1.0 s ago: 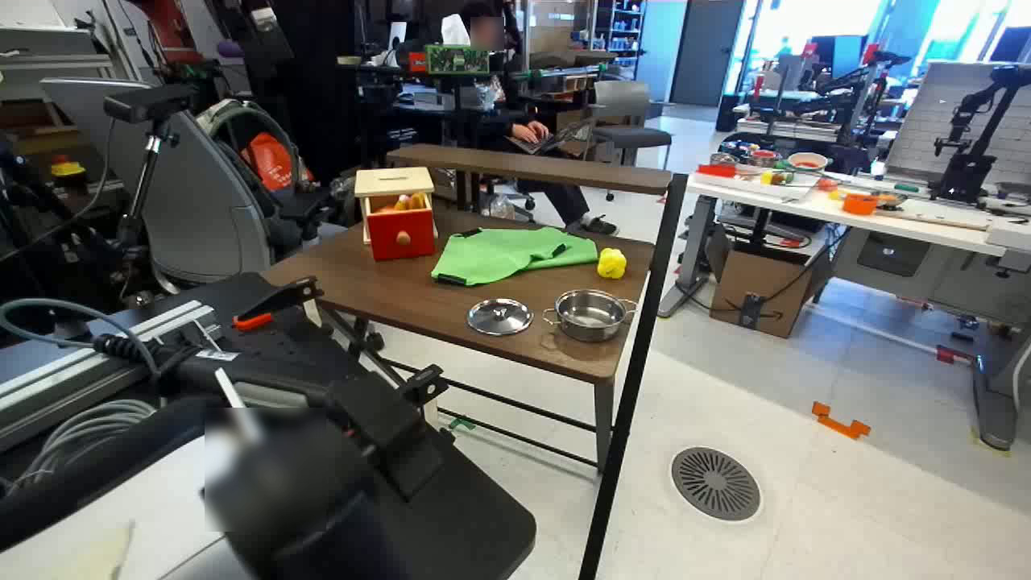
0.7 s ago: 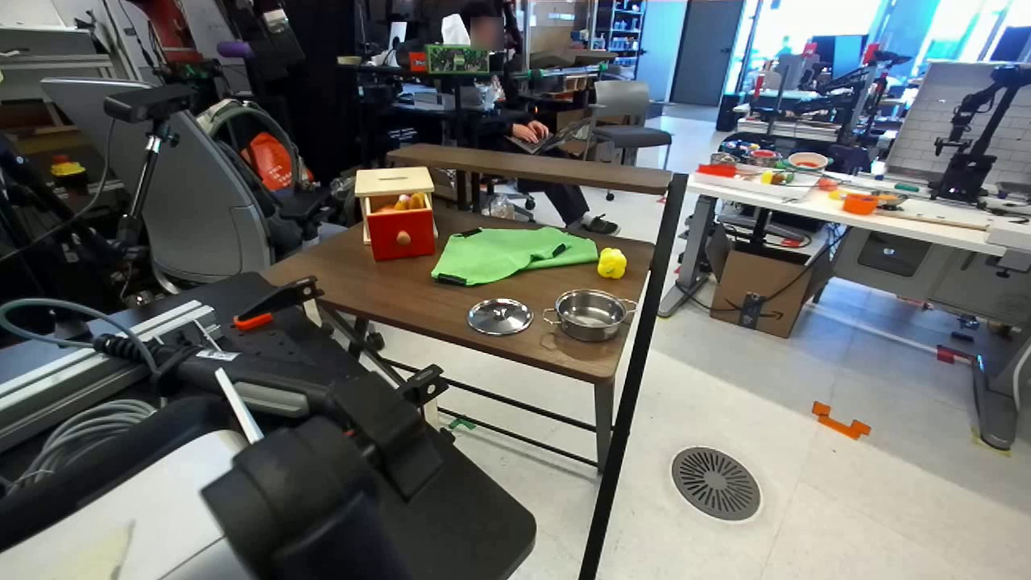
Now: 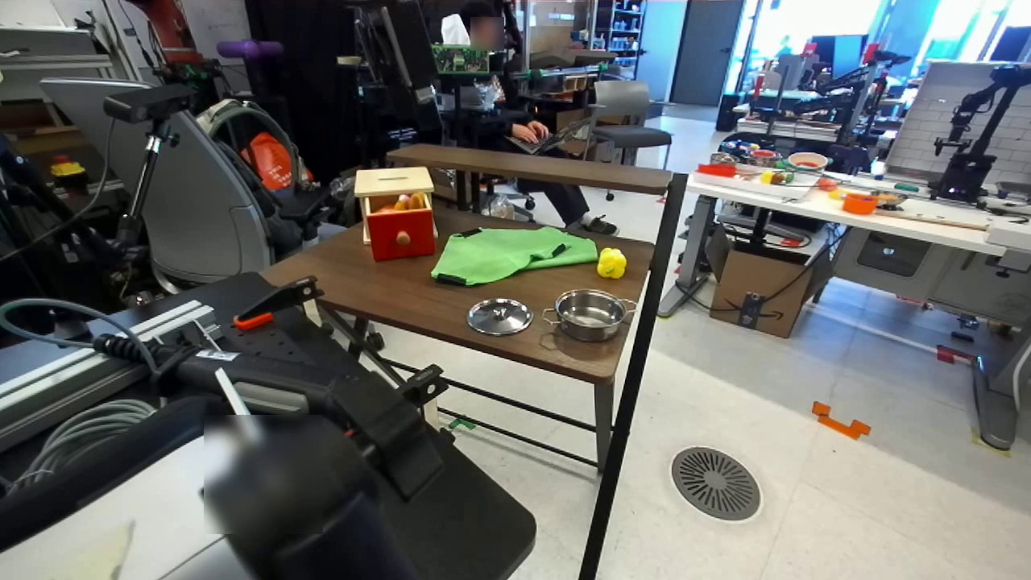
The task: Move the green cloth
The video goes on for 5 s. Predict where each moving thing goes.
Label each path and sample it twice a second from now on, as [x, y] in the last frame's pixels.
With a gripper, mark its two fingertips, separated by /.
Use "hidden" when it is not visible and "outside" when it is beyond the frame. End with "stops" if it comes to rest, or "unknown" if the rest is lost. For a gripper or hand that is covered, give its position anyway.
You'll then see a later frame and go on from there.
gripper: [434, 126]/[411, 119] [446, 141]/[422, 131] [484, 161]/[447, 148] [531, 178]/[489, 164] [538, 204]/[498, 190] [530, 219]/[492, 205] [525, 242]/[488, 227] [536, 245]/[498, 232] [534, 260]/[497, 246] [523, 257]/[486, 245] [510, 264]/[471, 252]

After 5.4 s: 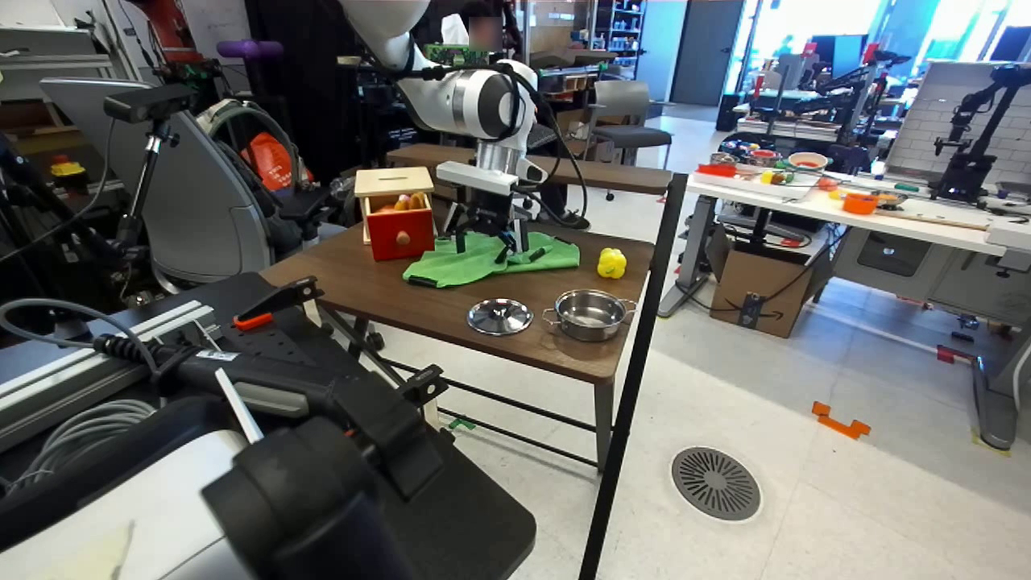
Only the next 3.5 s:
green cloth: [483, 256] [472, 256] [469, 256] [463, 261] [457, 267] [452, 271] stops
gripper: [500, 272]/[461, 260] [487, 266]/[448, 256] [484, 262]/[444, 252] [466, 285]/[426, 273] [451, 289]/[412, 275] [437, 295]/[398, 279] [429, 298]/[389, 281] [442, 258]/[401, 244]

